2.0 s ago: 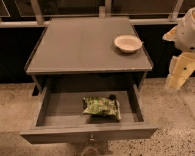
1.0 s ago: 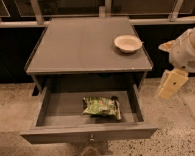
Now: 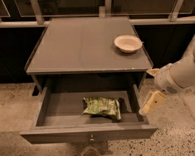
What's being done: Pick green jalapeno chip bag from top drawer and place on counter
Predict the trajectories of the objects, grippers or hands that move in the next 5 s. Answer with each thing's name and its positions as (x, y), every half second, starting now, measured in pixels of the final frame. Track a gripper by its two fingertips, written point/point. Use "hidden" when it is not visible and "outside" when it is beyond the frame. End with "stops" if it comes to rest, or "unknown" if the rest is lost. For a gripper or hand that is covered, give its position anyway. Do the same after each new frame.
robot gripper: (142, 113)/(147, 71) (136, 117)/(142, 79) (131, 121)/(136, 87) (125, 123)/(131, 92) (122, 120)/(127, 90) (118, 117)/(122, 89) (112, 112)/(116, 85) (112, 118)/(119, 89) (110, 122)/(119, 92) (107, 121)/(115, 92) (107, 119)/(114, 94)

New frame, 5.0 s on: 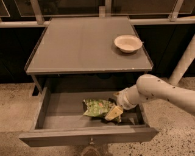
green jalapeno chip bag: (102, 109) (101, 108) (101, 106) (100, 103) (99, 97) (94, 89) (90, 84) (89, 77) (88, 68) (85, 58) (84, 54)
robot gripper: (107, 119)/(114, 94) (107, 112)/(110, 99) (107, 109)/(110, 101) (107, 105)/(109, 99) (107, 99)/(109, 93) (104, 89)/(106, 83) (101, 84)/(103, 76) (100, 76)/(102, 70) (98, 67)/(100, 61) (95, 56)/(96, 50) (94, 51)/(95, 46)

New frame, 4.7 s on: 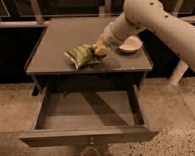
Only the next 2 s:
robot gripper: (95, 53)/(96, 47) (94, 50)/(95, 45) (94, 50)/(94, 44) (94, 53)/(95, 40) (96, 63)/(98, 30)

